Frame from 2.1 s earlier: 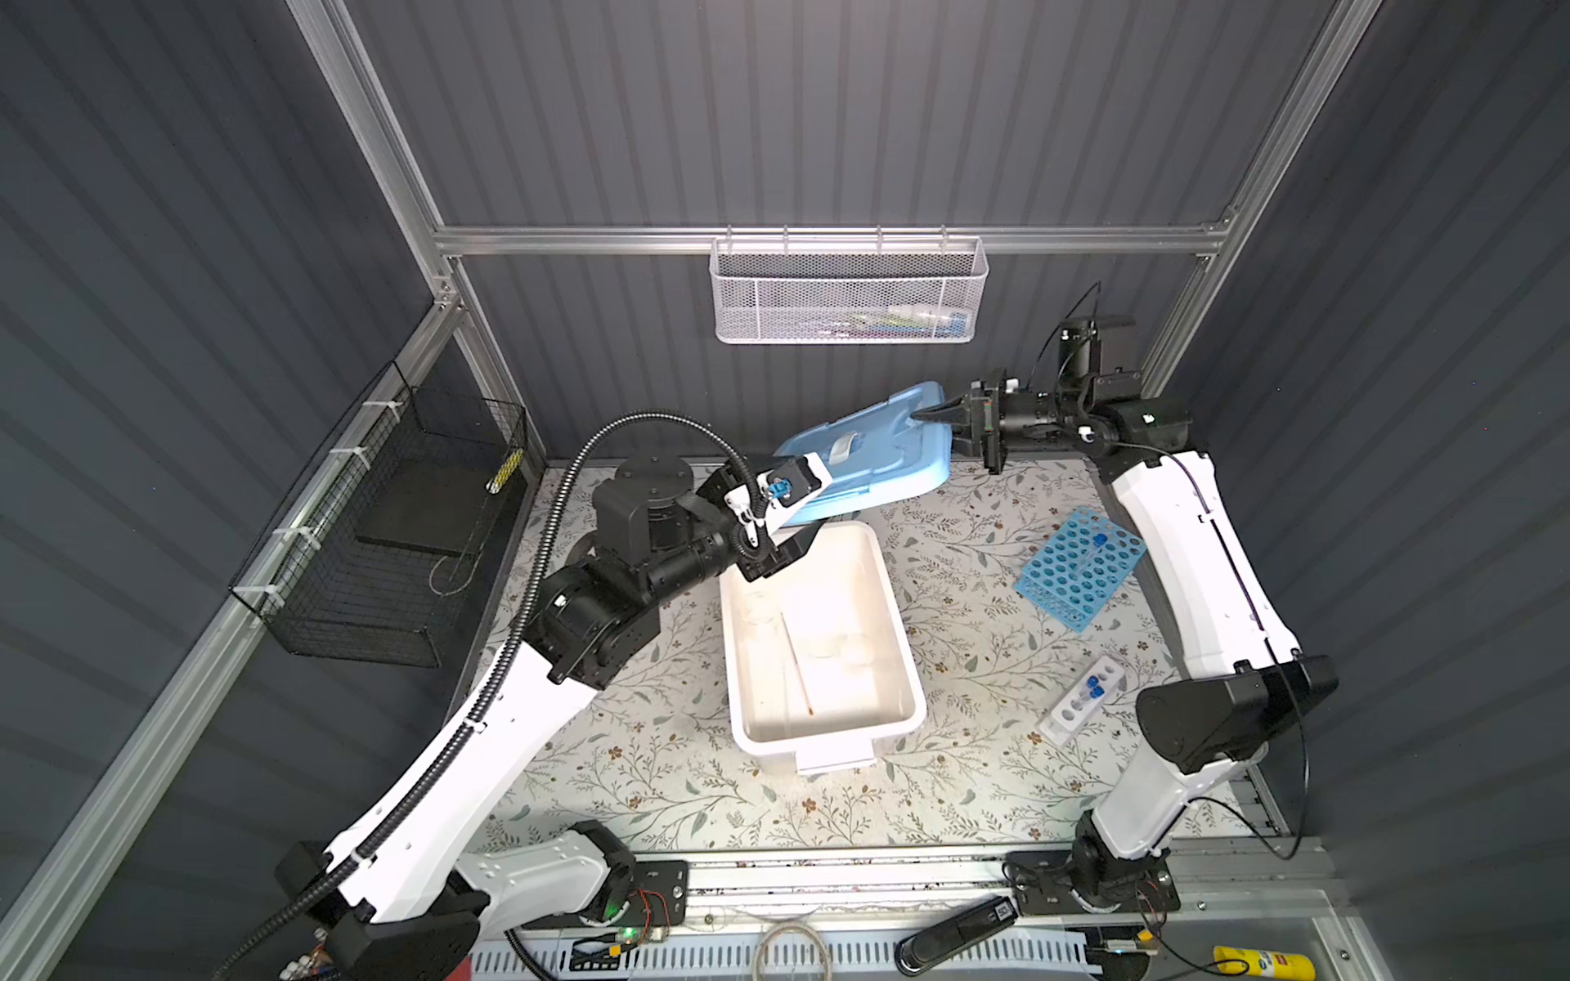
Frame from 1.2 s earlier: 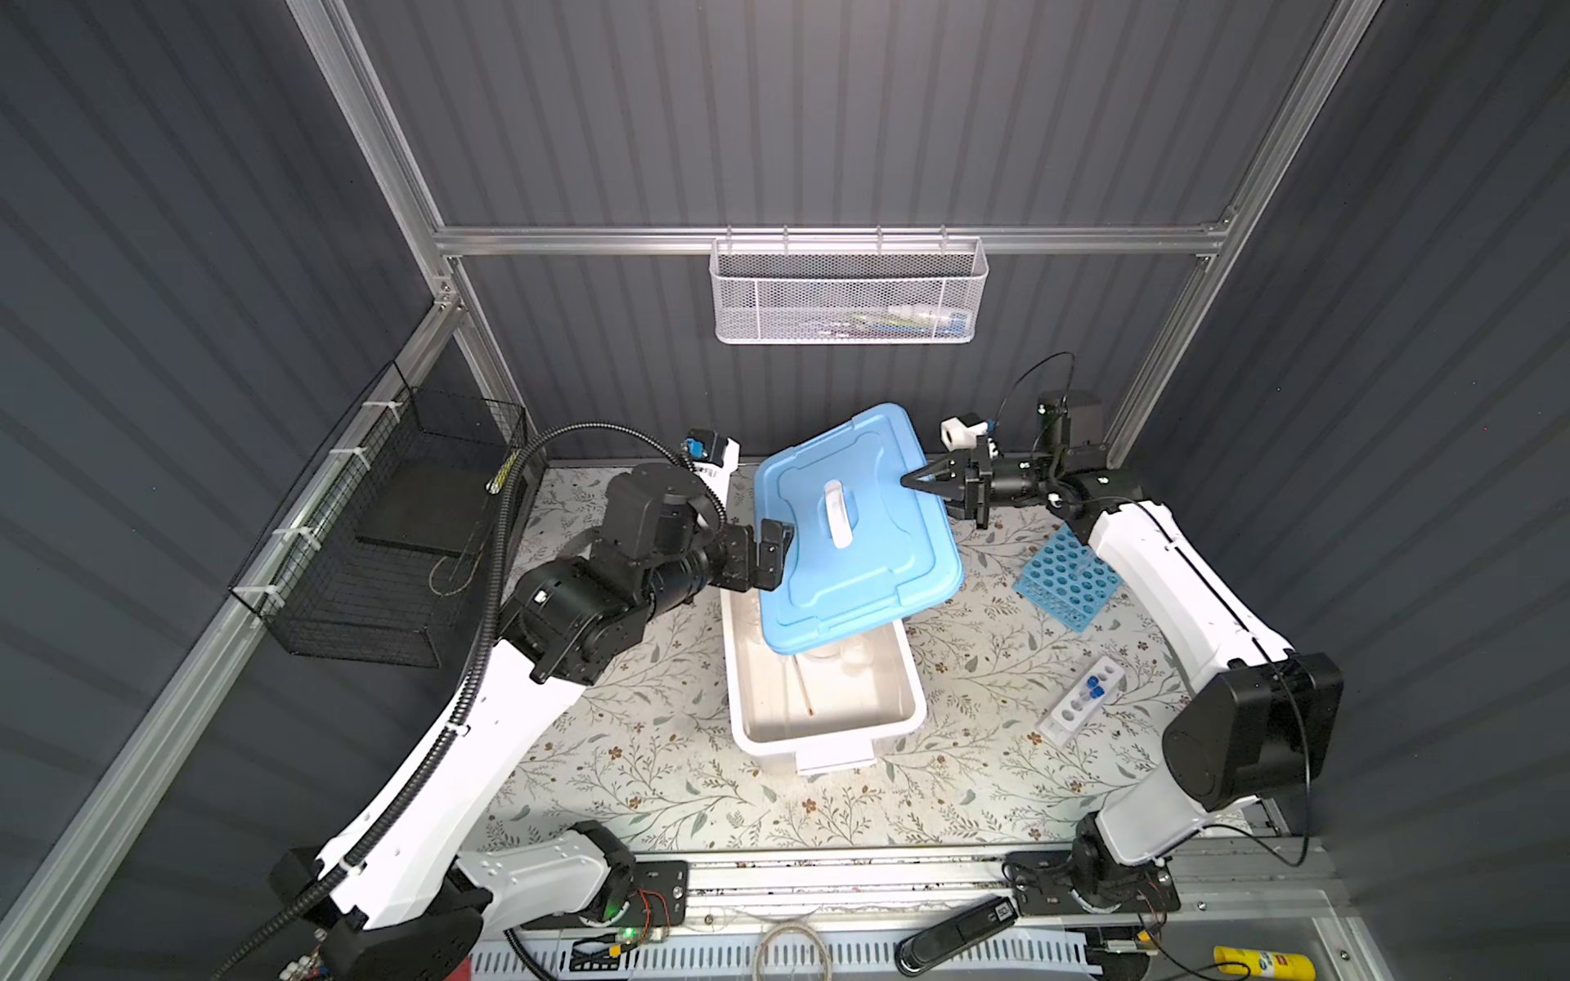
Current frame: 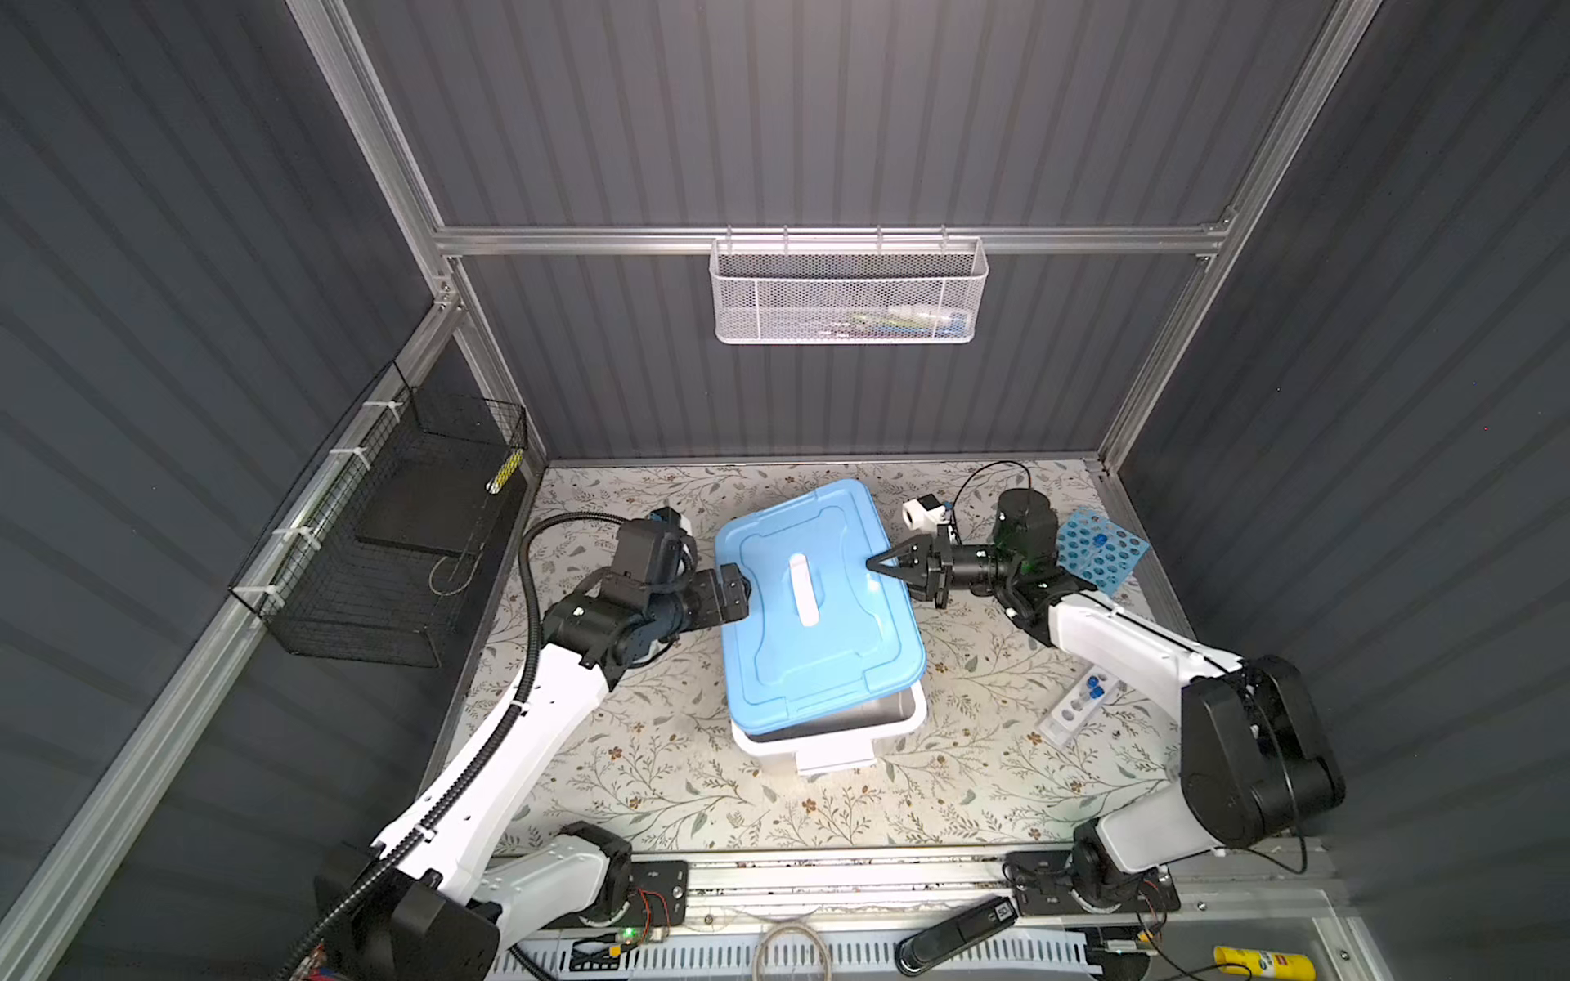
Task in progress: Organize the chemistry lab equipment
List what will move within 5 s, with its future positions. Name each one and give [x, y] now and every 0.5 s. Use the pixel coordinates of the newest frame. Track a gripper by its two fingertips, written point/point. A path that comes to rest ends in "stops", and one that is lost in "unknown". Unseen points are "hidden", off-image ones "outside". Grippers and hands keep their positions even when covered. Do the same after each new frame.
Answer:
blue plastic lid with white handle: [817, 606] [819, 618] [824, 629] [825, 633] [827, 633] [838, 624] [858, 603] [868, 591] [868, 591] [867, 590] [860, 574]
white plastic storage bin: [819, 645] [819, 645] [819, 645] [820, 645] [822, 645] [834, 639] [856, 623] [866, 613] [866, 613] [865, 612] [858, 600]
robot's left gripper: [688, 601]/[748, 587] [697, 610]/[754, 596] [708, 609]/[760, 596] [712, 608]/[764, 596] [720, 603]/[770, 591] [731, 603]/[774, 593] [707, 591]/[766, 581] [711, 511]/[769, 508] [756, 492]/[803, 492] [772, 506]/[813, 505] [765, 526]/[806, 523]
robot's right gripper: [868, 566]/[868, 573] [872, 587]/[873, 593] [878, 601]/[887, 618] [888, 601]/[905, 620] [895, 618]/[916, 637] [892, 594]/[914, 607] [899, 541]/[934, 550] [938, 472]/[980, 493] [981, 581]/[1018, 619] [945, 609]/[976, 647] [946, 570]/[975, 603]

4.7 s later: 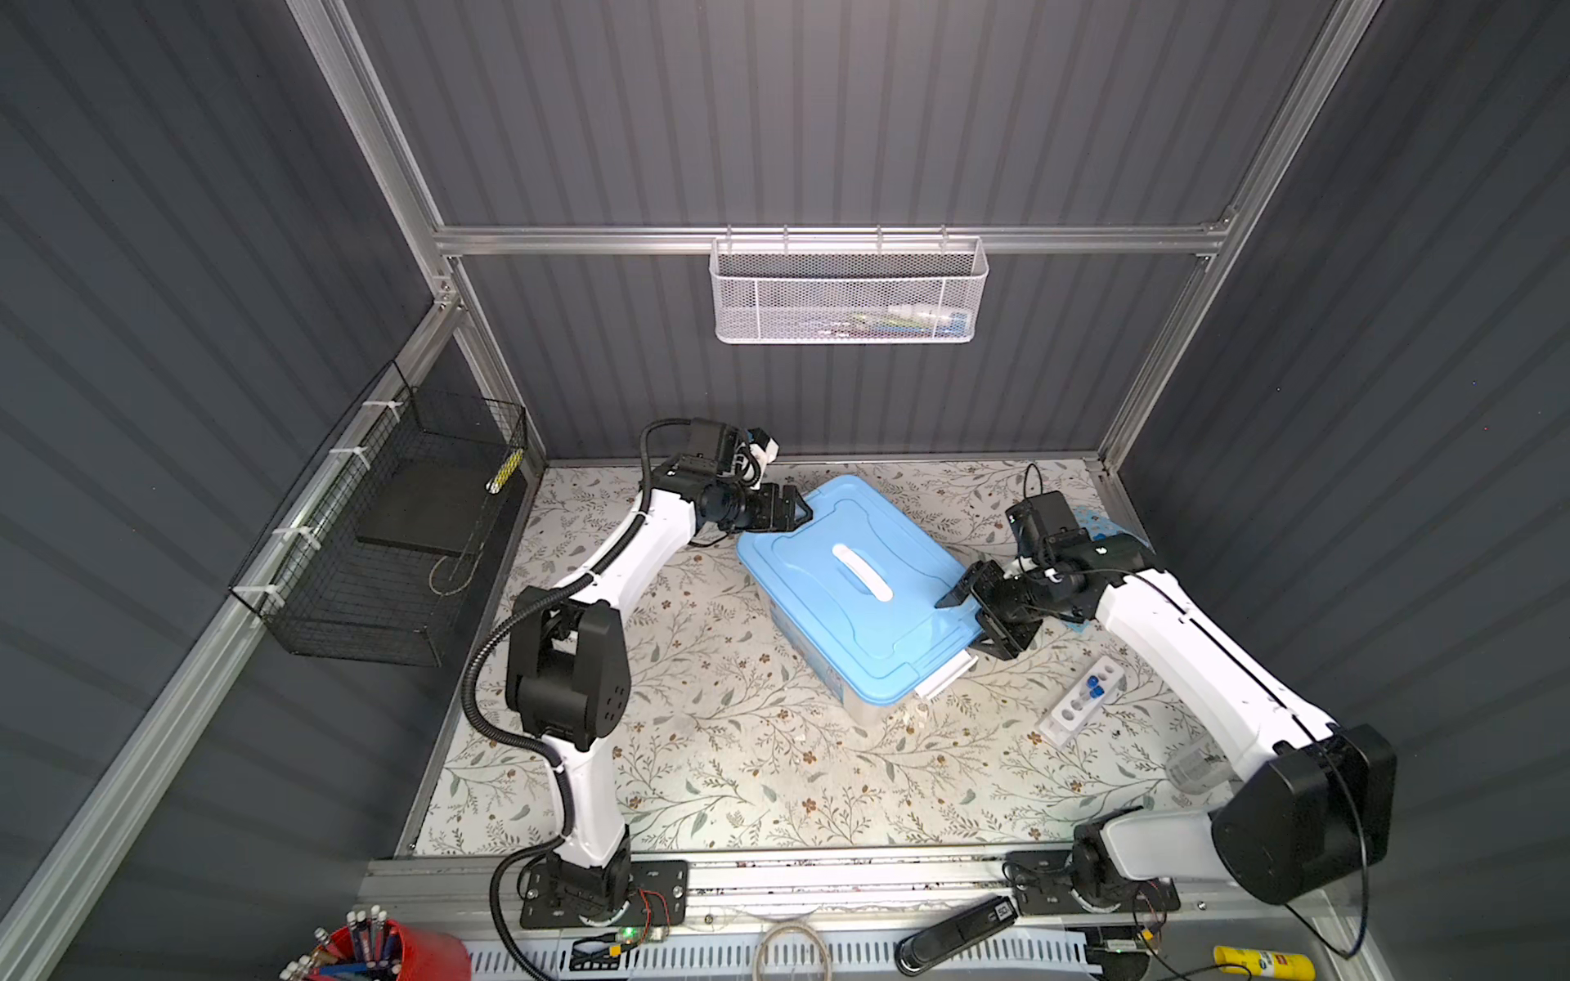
blue plastic lid with white handle: [866, 589] [856, 564] [842, 557] [836, 554] [836, 554] [836, 554] [835, 554] [835, 554] [840, 555] stops
white plastic storage bin: [863, 611] [854, 594] [841, 585] [836, 581] [836, 581] [836, 581] [835, 581] [835, 581] [839, 582] stops
robot's left gripper: [773, 518]/[813, 516] [754, 538]/[796, 535] [734, 559]/[782, 552] [715, 536]/[768, 527] [682, 539]/[733, 523] [699, 559]/[737, 537] [710, 554]/[743, 531] [722, 560]/[753, 539] [736, 564]/[767, 544] stops
robot's right gripper: [938, 605]/[968, 642] [937, 550]/[968, 578] [915, 531]/[949, 544] [926, 509]/[961, 523] [952, 531]/[985, 555] [950, 529]/[968, 561] [946, 534]/[962, 566] [939, 544]/[954, 576] [933, 552]/[947, 581] [944, 548]/[963, 567] [942, 558]/[959, 569]

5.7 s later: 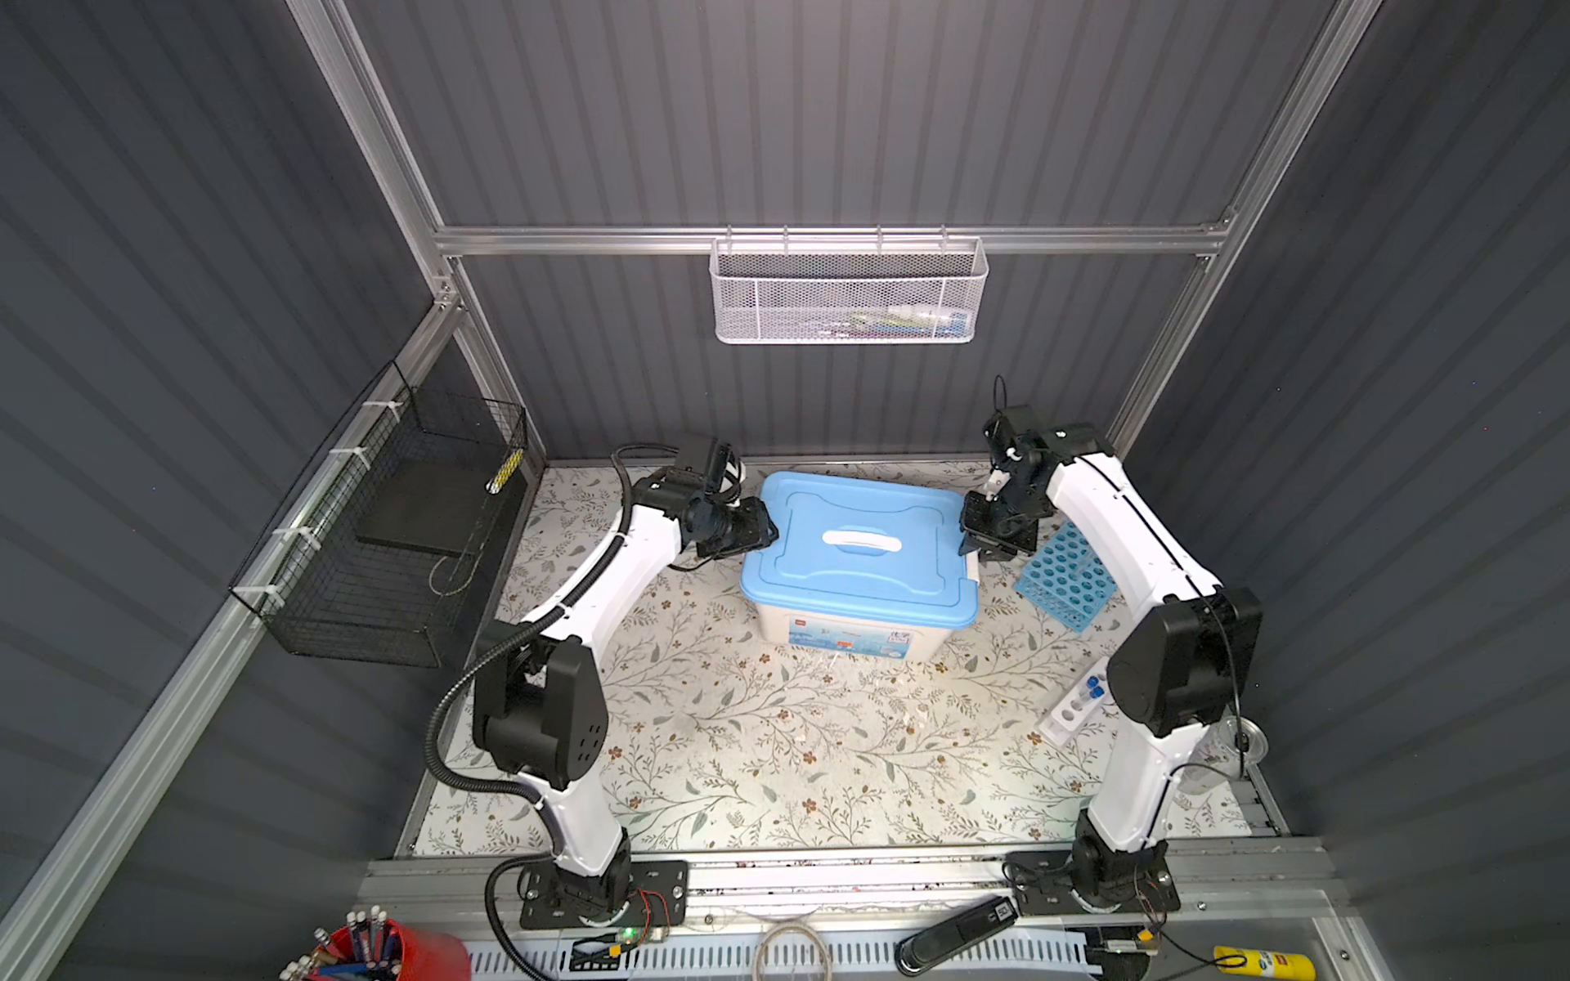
robot's left gripper: [756, 544]/[782, 538] [754, 546]/[779, 541] [756, 545]/[785, 542] [762, 538]/[785, 536] [752, 535]/[795, 534] [749, 532]/[802, 526] [734, 519]/[786, 510] [637, 527]/[697, 520] [599, 591]/[661, 584] [606, 615]/[666, 611] [618, 607]/[677, 607]
robot's right gripper: [957, 554]/[972, 560] [956, 554]/[971, 558] [956, 554]/[971, 557] [961, 553]/[976, 556] [944, 548]/[977, 555] [926, 526]/[966, 543] [938, 509]/[982, 531] [987, 505]/[1038, 523] [1009, 588]/[1074, 596] [1029, 596]/[1096, 605] [1025, 596]/[1087, 604]

